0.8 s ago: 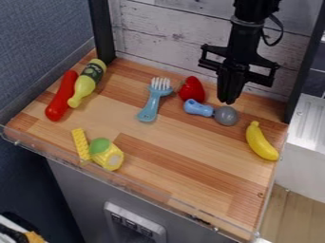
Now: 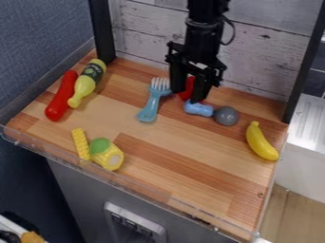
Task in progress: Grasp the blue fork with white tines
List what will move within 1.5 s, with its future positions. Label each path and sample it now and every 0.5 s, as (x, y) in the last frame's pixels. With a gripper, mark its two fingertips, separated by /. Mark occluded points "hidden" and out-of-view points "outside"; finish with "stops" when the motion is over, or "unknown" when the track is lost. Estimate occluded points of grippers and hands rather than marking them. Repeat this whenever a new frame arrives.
black robot gripper: (177, 91)/(196, 101) (156, 87)/(183, 97) (148, 90)/(174, 100) (148, 98)/(172, 109)

